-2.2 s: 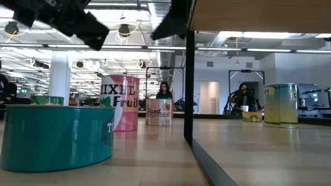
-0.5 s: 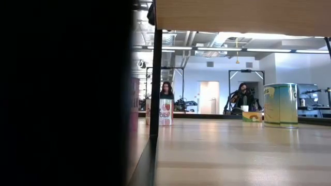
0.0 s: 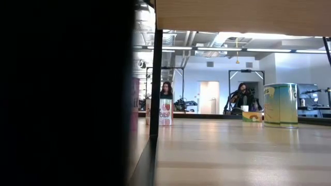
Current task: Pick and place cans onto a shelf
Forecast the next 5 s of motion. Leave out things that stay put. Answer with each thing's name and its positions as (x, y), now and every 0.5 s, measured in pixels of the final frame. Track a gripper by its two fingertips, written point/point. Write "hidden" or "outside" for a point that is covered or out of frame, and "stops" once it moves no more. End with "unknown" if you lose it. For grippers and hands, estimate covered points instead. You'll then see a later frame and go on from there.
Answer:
wooden shelf with black frame: (213, 70) (218, 71) (226, 71) (226, 71) (237, 72) (253, 73) (256, 73) stops
robot's left gripper: (99, 60)/(99, 60) (99, 60)/(99, 60) (99, 60)/(99, 60) (99, 61)/(99, 61) (99, 62)/(99, 62) (99, 62)/(99, 62) (99, 62)/(98, 62) (98, 52)/(98, 52) (95, 54)/(95, 54) (92, 56)/(92, 56) (92, 59)/(92, 59)
robot's right gripper: outside outside outside outside (157, 7)/(156, 8) (178, 11)/(177, 13) (187, 11)/(186, 13) outside/(128, 0) (114, 55)/(114, 59) (114, 74)/(113, 77) (120, 84)/(119, 85)

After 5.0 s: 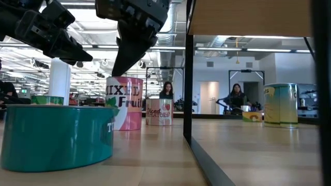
pink mixed fruit can: (124, 103) (136, 105) (136, 105) (141, 106) (149, 108) (155, 110) (159, 110) (178, 110) (163, 110) (160, 111) (160, 111)
diced tomatoes can: (159, 112) (161, 112) (161, 112) (168, 112) (176, 112) (183, 113) (187, 113) (245, 114) stops
robot's left gripper: (92, 59)/(92, 59) (91, 62)/(91, 62) (91, 62)/(91, 62) (97, 57)/(96, 57) (98, 59)/(98, 59) (97, 61)/(97, 61) (96, 62)/(96, 62) (96, 62)/(96, 62) (96, 62)/(96, 62) (95, 65)/(95, 65) (94, 66)/(94, 66)
robot's right gripper: (120, 84)/(119, 85) (132, 84)/(133, 86) (133, 90)/(134, 91) (135, 99)/(135, 99) (144, 68)/(145, 69) (147, 92)/(150, 88) (156, 109)/(156, 102) (161, 109)/(161, 108) (145, 62)/(145, 62) (176, 86)/(176, 85) (170, 84)/(171, 84)

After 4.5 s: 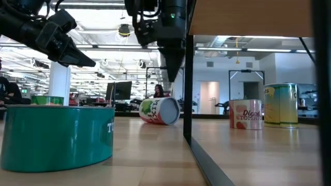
pink mixed fruit can: (160, 111) (160, 111) (159, 111) (155, 111) (146, 110) (141, 110) (139, 110) (134, 110) (132, 110) stops
robot's left gripper: (95, 65)/(95, 65) (94, 66)/(94, 66) (95, 65)/(95, 65) (95, 65)/(95, 65) (95, 65)/(95, 65) (95, 64)/(95, 64) (96, 63)/(96, 63) (95, 64)/(95, 64) (98, 69)/(98, 69) (108, 95)/(108, 95) (116, 104)/(116, 104)
robot's right gripper: (176, 86)/(176, 85) (170, 84)/(171, 84) (172, 100)/(173, 100) (168, 99)/(169, 99) (163, 113)/(165, 111) (157, 93)/(158, 89) (153, 102)/(153, 96) (148, 102)/(148, 97) (144, 100)/(145, 96) stops

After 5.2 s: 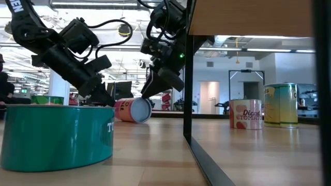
pink mixed fruit can: (132, 110) (133, 110) (105, 110) (111, 110) (116, 110) (122, 110) (122, 111) (117, 111) (123, 86) (133, 55) (142, 31)
robot's left gripper: (117, 106)/(117, 106) (119, 104)/(119, 104) (119, 104)/(119, 104) (118, 78)/(118, 78) (103, 63)/(97, 55) (124, 84)/(118, 71) (129, 108)/(126, 102) (125, 110)/(118, 112) (121, 73)/(117, 65) (136, 41)/(135, 29) (141, 38)/(140, 25)
robot's right gripper: (144, 101)/(143, 96) (145, 106)/(143, 101) (139, 116)/(138, 113) (147, 83)/(147, 83) (159, 77)/(159, 77) (185, 73)/(185, 73) (191, 47)/(190, 47) (191, 45)/(191, 45) (191, 37)/(191, 37) (171, 2)/(170, 6) (155, 21)/(154, 27)

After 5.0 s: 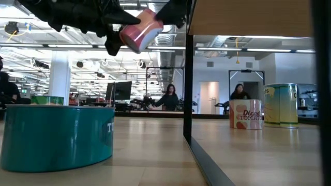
robot's left gripper: (141, 38)/(140, 25) (142, 41)/(140, 24) (131, 35)/(128, 20) (125, 44)/(124, 39) (125, 43)/(125, 42) (124, 48)/(124, 47) (123, 52)/(123, 51) (123, 52)/(123, 51) (121, 56)/(121, 55) stops
robot's right gripper: (155, 21)/(154, 27) (154, 28)/(153, 29) (176, 2)/(176, 2) outside outside outside outside outside outside outside outside

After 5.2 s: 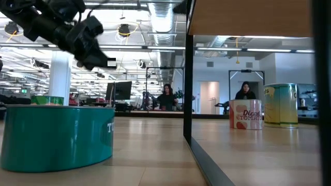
green patterned can: (47, 111) (47, 111) (47, 111) (47, 111) (54, 111) (74, 92) hidden hidden hidden hidden hidden
robot's left gripper: (116, 67)/(116, 66) (113, 71)/(113, 70) (86, 62)/(87, 61) (59, 81)/(67, 79) (50, 100)/(61, 101) (74, 85)/(74, 85) outside outside outside outside outside
robot's right gripper: (174, 14)/(174, 14) (174, 44)/(174, 44) (172, 32)/(172, 32) (170, 26)/(170, 26) (169, 25)/(169, 25) (169, 24)/(169, 24) (183, 35)/(184, 35) (186, 41)/(187, 41) (198, 42)/(198, 42) (219, 3)/(219, 3) outside

